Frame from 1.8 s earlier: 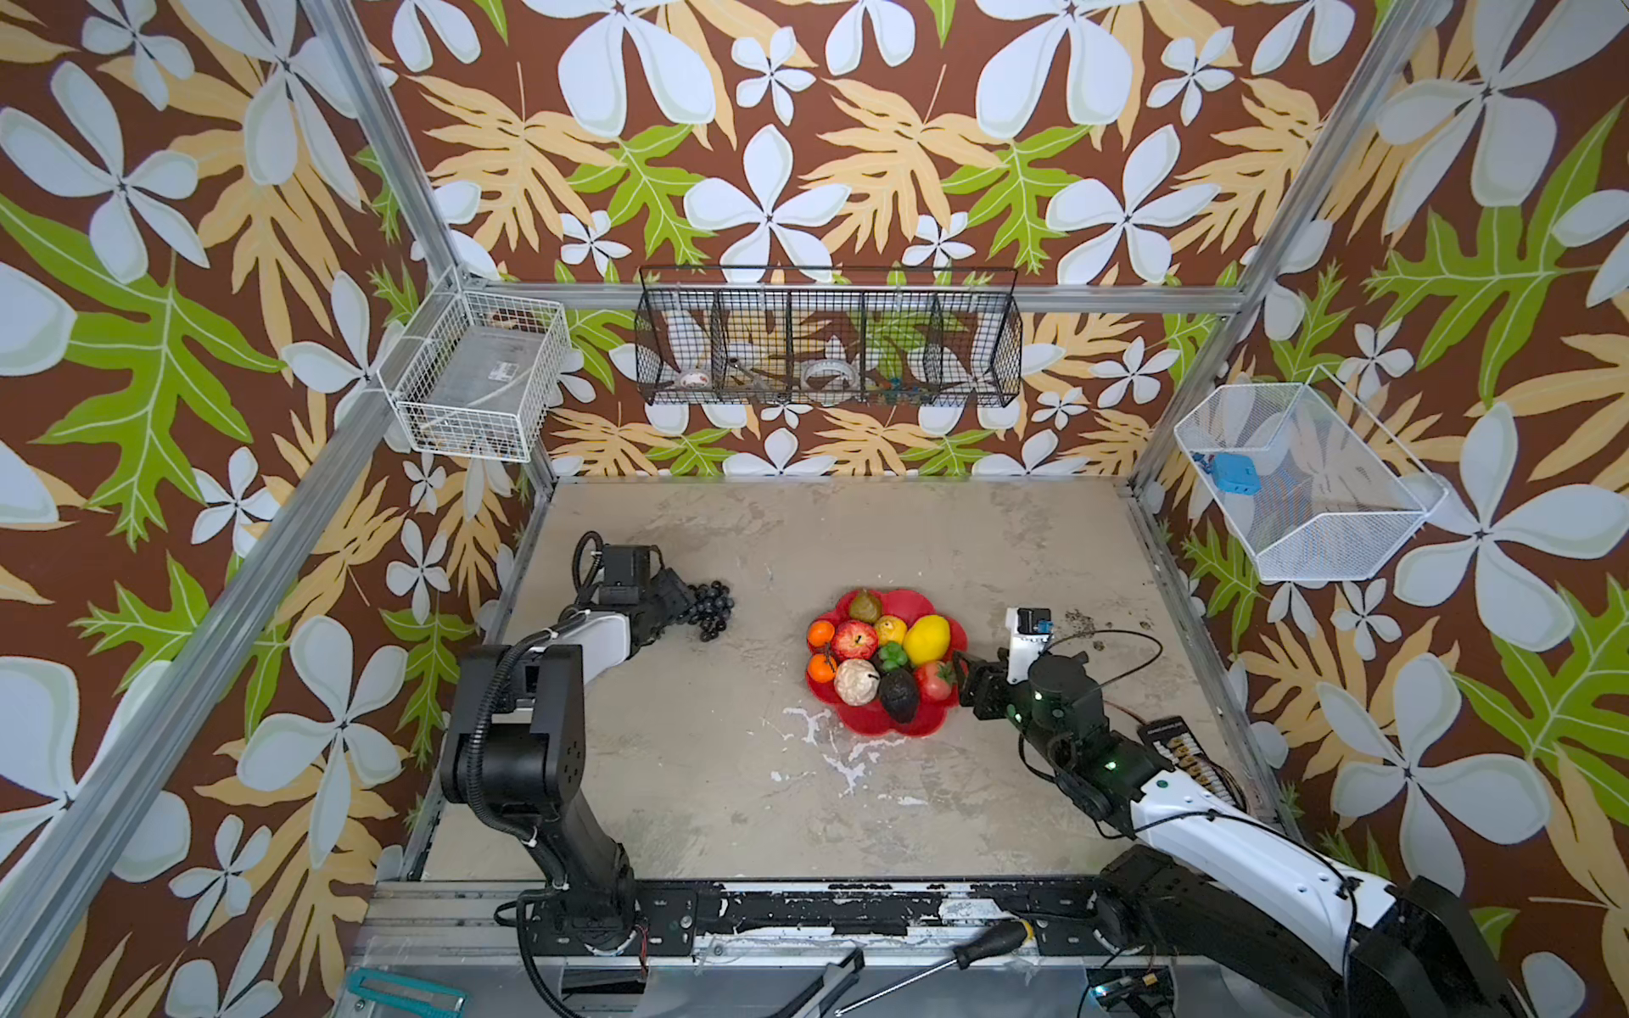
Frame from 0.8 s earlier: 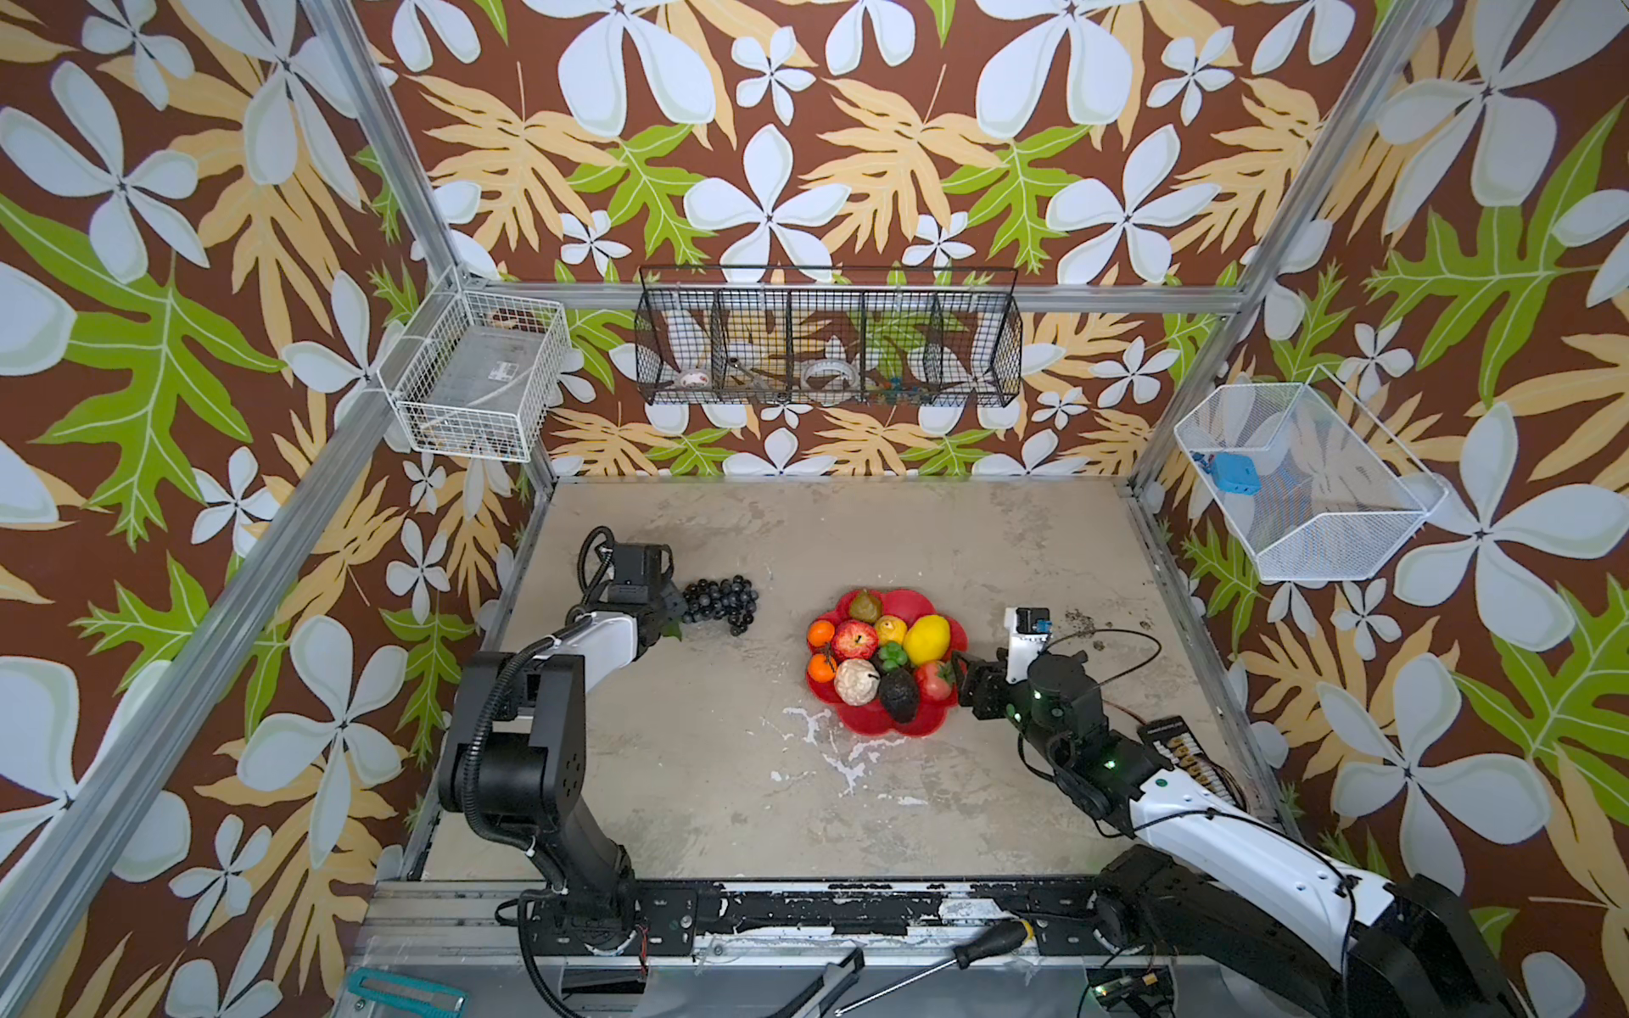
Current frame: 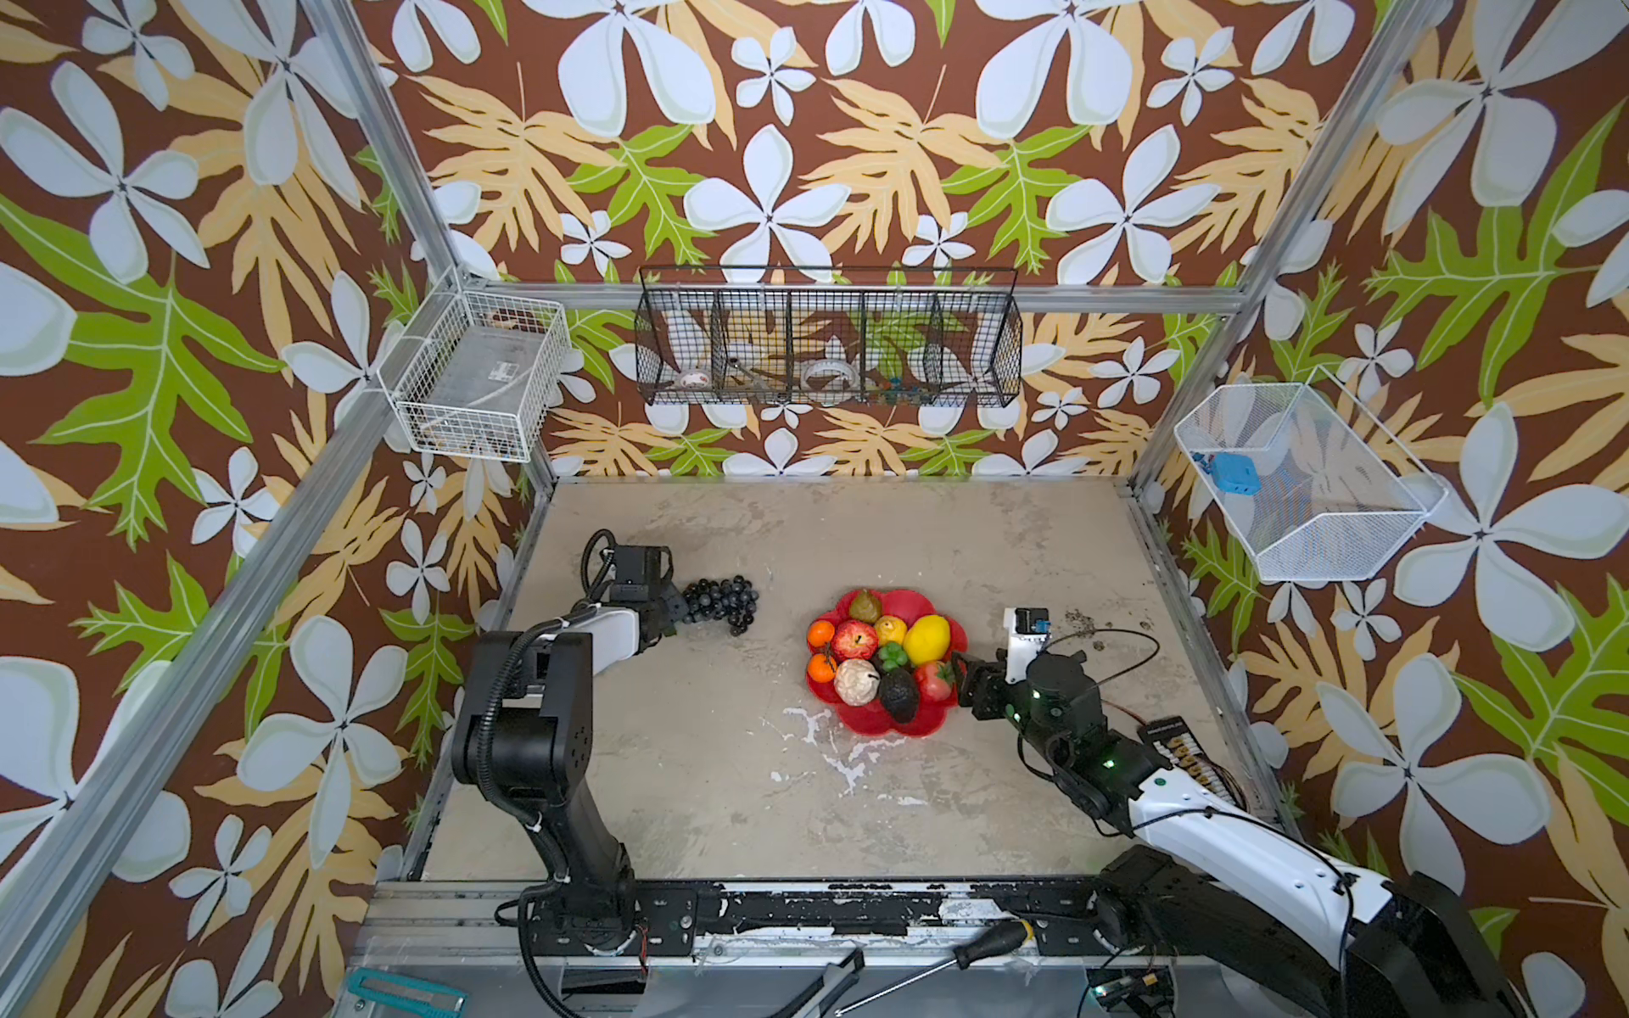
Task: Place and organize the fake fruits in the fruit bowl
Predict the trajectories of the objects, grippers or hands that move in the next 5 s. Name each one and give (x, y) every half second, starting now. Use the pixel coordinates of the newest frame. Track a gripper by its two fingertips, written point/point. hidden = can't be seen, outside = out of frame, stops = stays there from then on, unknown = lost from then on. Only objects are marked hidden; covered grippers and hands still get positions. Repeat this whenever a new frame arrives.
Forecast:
dark grape bunch with green leaf: (713, 603) (713, 603) (723, 603) (743, 608) (750, 616) stops
robot's left gripper: (655, 611)/(670, 600) (664, 606)/(673, 600) (678, 609)/(679, 608) (705, 618)/(707, 617) (740, 645)/(742, 644) (740, 663)/(753, 658) (749, 659)/(770, 656) (738, 659)/(753, 657) (744, 651)/(750, 650) (743, 646)/(747, 645) (754, 616)/(758, 615)

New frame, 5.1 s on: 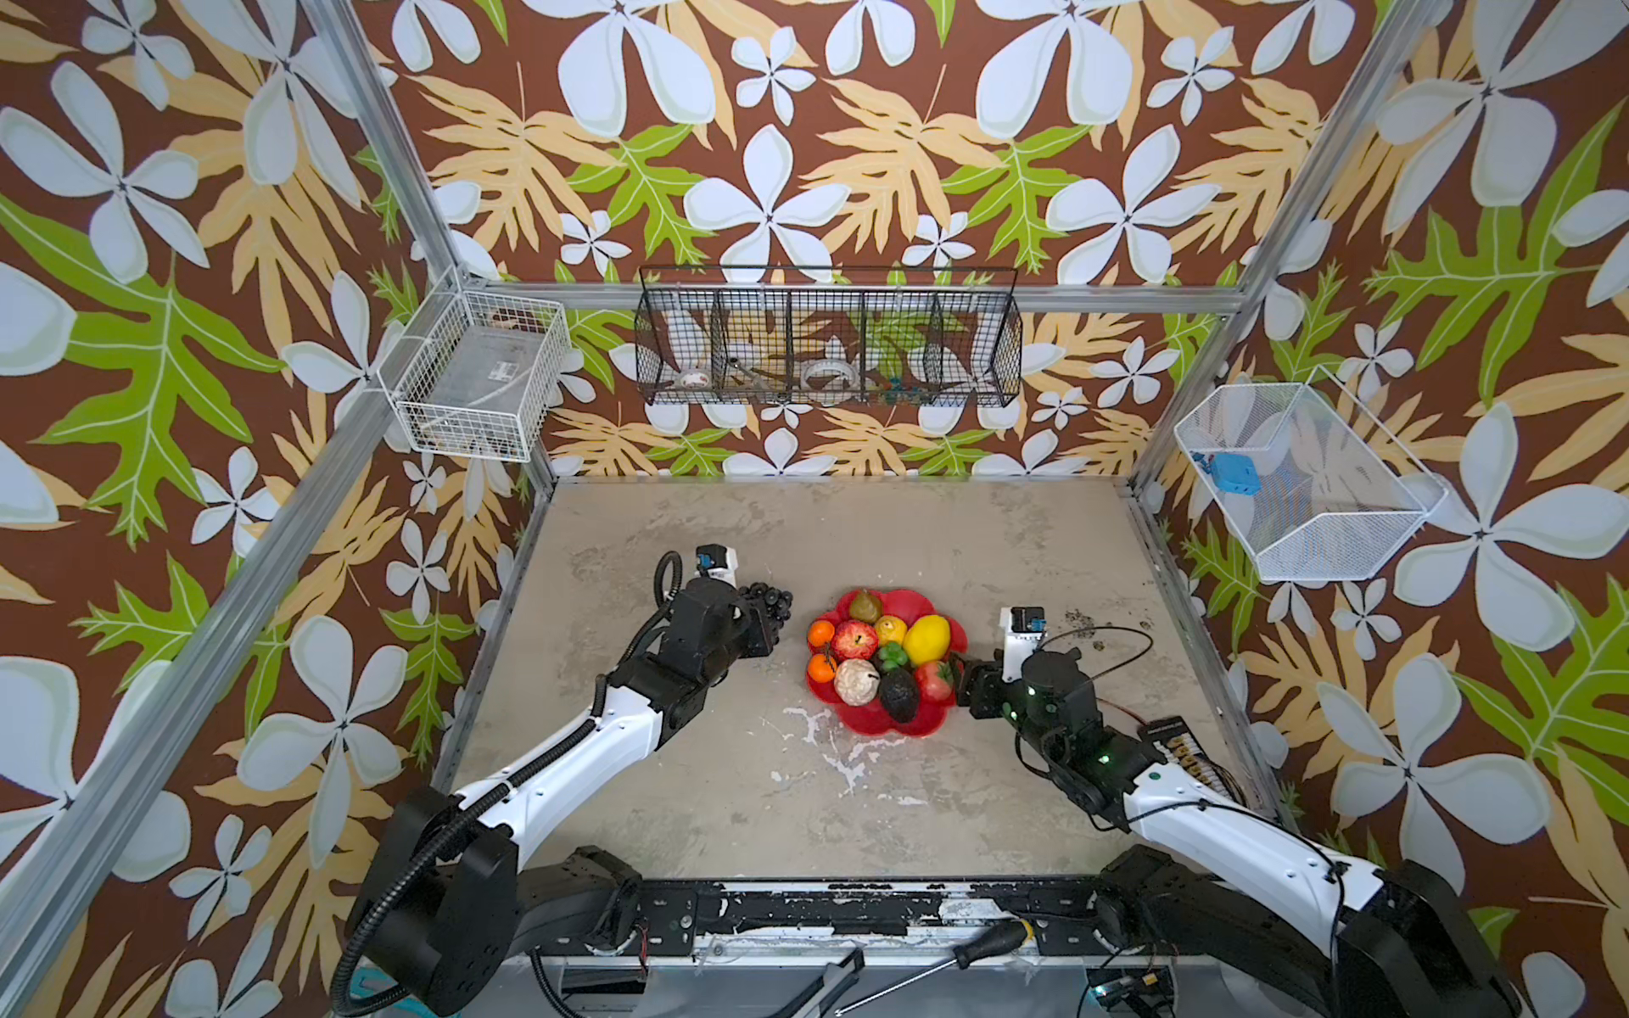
dark grape bunch with green leaf: (761, 613) (814, 585) (881, 574) (907, 575) (905, 595) (904, 618) hidden hidden hidden (909, 641) (909, 639)
robot's left gripper: (760, 606)/(763, 606) (819, 579)/(822, 579) (895, 565)/(898, 566) (907, 555)/(911, 555) (899, 585)/(902, 586) (901, 623)/(904, 624) (920, 641)/(923, 643) (931, 653)/(938, 656) (921, 657)/(941, 666) (909, 640)/(947, 654) (816, 589)/(875, 598)

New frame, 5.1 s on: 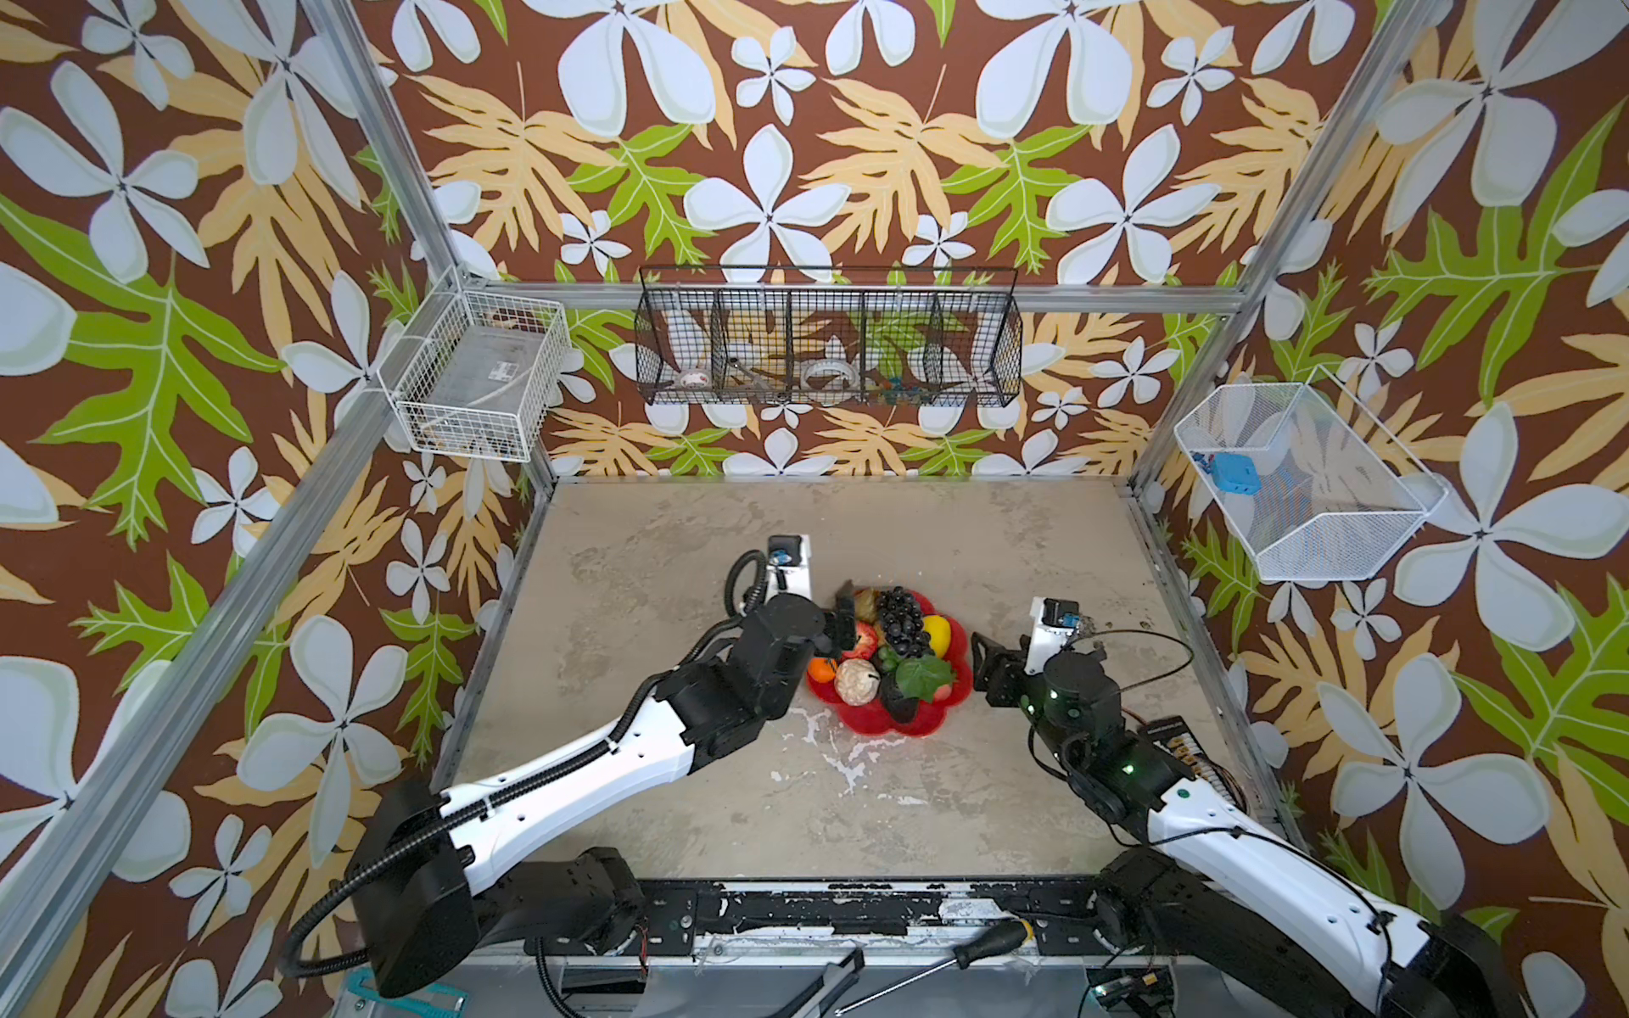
robot's left gripper: (784, 580)/(845, 584) (637, 610)/(711, 590) (575, 631)/(642, 605) (594, 637)/(659, 622) stops
robot's right gripper: (974, 635)/(1020, 638) (1032, 595)/(1092, 613) (1081, 615)/(1144, 640) (1049, 627)/(1113, 636) stops

